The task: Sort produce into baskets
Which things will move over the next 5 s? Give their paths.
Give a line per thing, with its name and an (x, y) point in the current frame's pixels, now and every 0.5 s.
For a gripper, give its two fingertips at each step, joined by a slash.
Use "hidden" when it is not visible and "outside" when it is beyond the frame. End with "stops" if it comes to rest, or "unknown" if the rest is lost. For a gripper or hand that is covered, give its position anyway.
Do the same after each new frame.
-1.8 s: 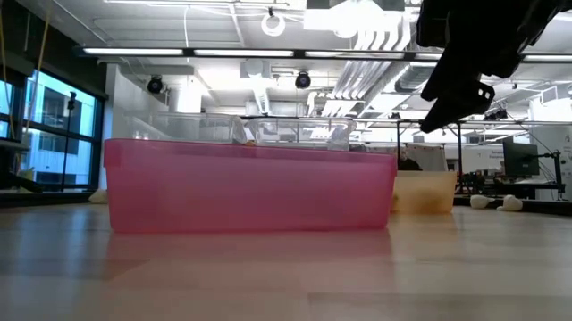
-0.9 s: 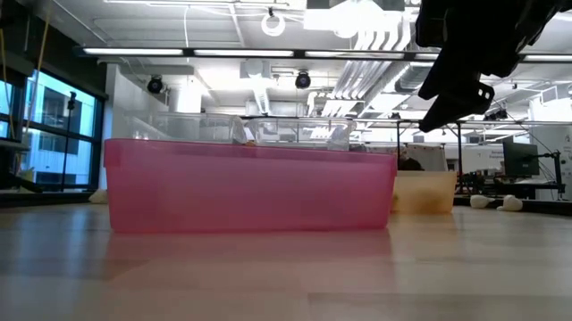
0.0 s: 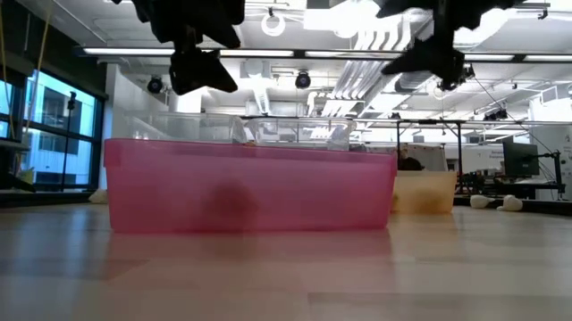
tan onion: (231, 205) (282, 212) (287, 212) stops
white garlic bulb: (511, 203) (511, 203) (511, 203) (511, 203) (511, 203) (511, 203) (511, 203) (508, 203) (500, 203) (494, 198) (471, 165)
robot's left gripper: (238, 86)/(241, 46) (240, 51)/(248, 15) (218, 12)/outside (235, 40)/(241, 9) (228, 20)/outside (225, 25)/outside (222, 28)/(222, 1) (222, 29)/(223, 1) (223, 36)/(224, 8) stops
robot's right gripper: (374, 27)/(381, 75) (368, 19)/(385, 50) (465, 117)/(508, 116) (477, 178)/(521, 176) (490, 190)/(533, 188) (498, 205)/(534, 201) (482, 194)/(512, 190) (494, 210)/(523, 202) (492, 211)/(515, 204) (495, 210)/(505, 207) (481, 178)/(487, 177)

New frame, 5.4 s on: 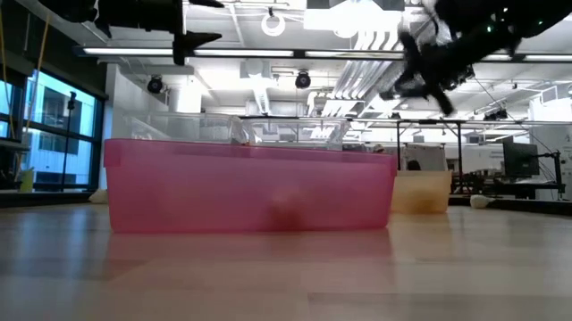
tan onion: (287, 212) (287, 212) (287, 212) (286, 212) (285, 212) (284, 212) (284, 212) (284, 212) (284, 212) (284, 212) (265, 214)
white garlic bulb: (388, 94) (335, 67) (316, 105) hidden hidden hidden hidden hidden hidden hidden hidden
white garlic bulb: (480, 202) (480, 202) (480, 202) (480, 202) (480, 202) (480, 202) (482, 202) (475, 182) (360, 83) (320, 100) hidden
robot's right gripper: (384, 101)/(387, 105) (329, 44)/(330, 54) (312, 63)/(319, 90) (398, 107)/(415, 111) (466, 177)/(496, 177) (475, 193)/(504, 194) (476, 206)/(502, 208) (476, 187)/(481, 187) (352, 86)/(357, 94) (309, 93)/(316, 111) (286, 71)/(297, 94)

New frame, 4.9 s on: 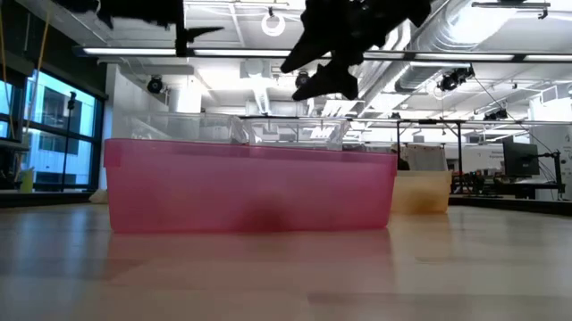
clear plastic container: (183, 140) (183, 140) (182, 140) (181, 139) (201, 138) (206, 138) stops
clear plastic container: (296, 144) (296, 144) (296, 144) (296, 144) (318, 144) (322, 144) stops
orange plastic basket: (398, 192) (398, 192) (398, 192) (398, 192) (420, 192) (424, 192) stops
robot's left gripper: (224, 29)/(224, 0) (165, 110)/(186, 105) (136, 146)/(160, 145) (132, 147)/(157, 147) (154, 144)/(179, 142) (132, 148)/(156, 150) (131, 154)/(152, 157) (134, 163)/(158, 166) (121, 162)/(142, 169) (126, 176)/(143, 184) (130, 181)/(143, 192)
robot's right gripper: (284, 75)/(294, 100) (300, 83)/(312, 103) (300, 83)/(312, 103) (303, 82)/(314, 101) (313, 64)/(324, 82) (314, 64)/(325, 82) (315, 67)/(326, 83) (315, 67)/(326, 83) (316, 69)/(327, 84) (315, 69)/(327, 83) (312, 74)/(325, 89)

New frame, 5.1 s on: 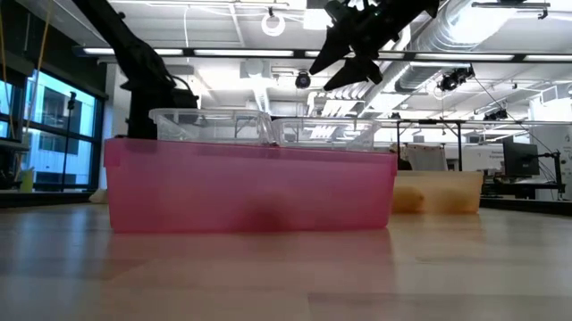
dark avocado: hidden hidden (116, 179) (168, 83) (272, 70) (307, 78) (301, 129) (312, 149) (307, 154) stops
robot's left gripper: (131, 182)/(144, 194) (128, 186)/(139, 203) (120, 173)/(129, 183) (166, 91)/(184, 84) (269, 76)/(282, 57) (306, 84)/(320, 65) (298, 96)/(316, 68) (231, 83)/(251, 68) (121, 130)/(151, 130) (93, 168)/(124, 177) (89, 185)/(123, 194)
robot's right gripper: (312, 74)/(325, 89) (312, 73)/(324, 88) (311, 72)/(324, 88) (313, 13)/(323, 34) outside outside/(363, 0) outside outside/(362, 1) (340, 6)/(353, 21) (341, 12)/(354, 26) (345, 22)/(358, 35)

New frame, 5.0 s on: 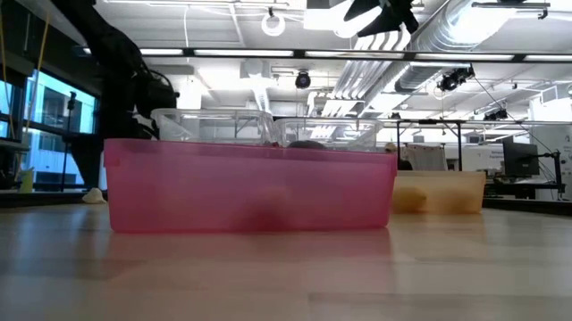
white garlic bulb: (94, 196) (94, 196) (94, 196) (94, 196) (94, 196) (94, 196) (94, 196) (94, 196) (95, 197) (121, 149) (147, 119)
robot's left gripper: (89, 185)/(123, 194) (79, 197)/(118, 205) (93, 197)/(132, 203) (99, 201)/(122, 205) (106, 199)/(109, 200) (114, 179)/(115, 179) (102, 180)/(118, 181) (89, 192)/(115, 193) (81, 204)/(109, 206) (107, 187)/(113, 187) (169, 78)/(176, 73)

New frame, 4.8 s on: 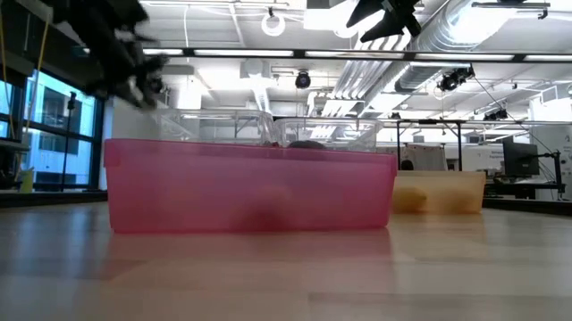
white garlic bulb: (146, 101) (149, 145) (152, 190) (149, 218) (139, 219) stops
robot's left gripper: (146, 116)/(154, 113) (219, 38)/(220, 25) (216, 27)/(210, 6) (242, 15)/outside (147, 106)/(167, 102) (137, 148)/(159, 147) (137, 177)/(157, 178) (135, 179)/(153, 180) (134, 186)/(150, 187) (135, 187)/(147, 187) (138, 186)/(145, 185)
robot's right gripper: (347, 27)/(361, 40) (348, 28)/(361, 41) (348, 29)/(361, 40) (350, 32)/(362, 43) (349, 31)/(362, 43) (349, 32)/(362, 43) (348, 31)/(361, 43) (350, 33)/(363, 43) (352, 39)/(365, 48) (355, 44)/(367, 52) (360, 52)/(372, 58)

